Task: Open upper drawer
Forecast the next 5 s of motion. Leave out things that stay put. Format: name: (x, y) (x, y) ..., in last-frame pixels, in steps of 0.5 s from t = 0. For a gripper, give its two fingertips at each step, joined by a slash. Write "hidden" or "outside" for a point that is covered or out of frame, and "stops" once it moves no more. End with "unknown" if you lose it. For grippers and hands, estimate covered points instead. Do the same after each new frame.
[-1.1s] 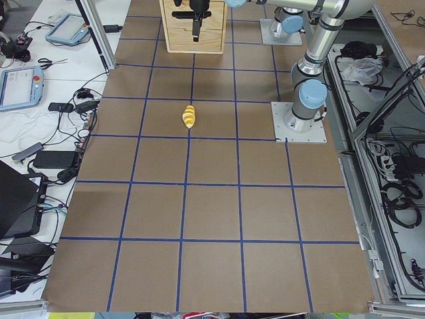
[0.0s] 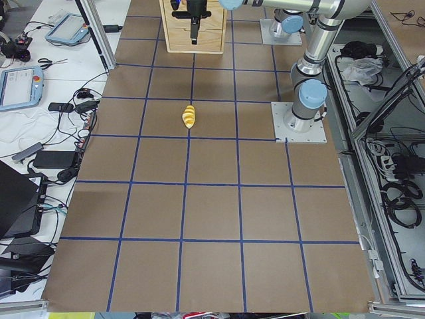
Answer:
black robot gripper: (194, 44)/(194, 40) (192, 44)/(192, 40) (191, 44)/(191, 40) (191, 39)/(191, 35) (191, 34)/(191, 31) (191, 32)/(191, 29) (193, 33)/(193, 30) (194, 35)/(194, 33) (195, 38)/(195, 35) (195, 41)/(195, 39) (194, 45)/(194, 42)

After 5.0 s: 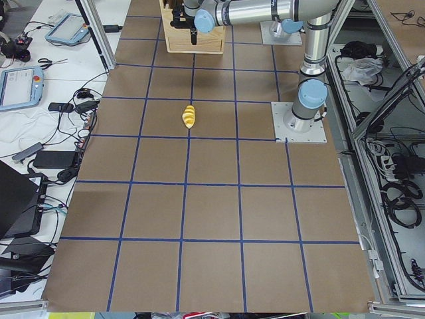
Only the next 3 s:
wooden drawer with black handle: (193, 19) (192, 22) (192, 25) stops
black robot gripper: (194, 45)/(194, 42) (194, 48)/(194, 45) (193, 51)/(193, 48) (193, 54)/(193, 51) (193, 55)/(193, 51) (194, 50)/(194, 46) (195, 47)/(195, 43)

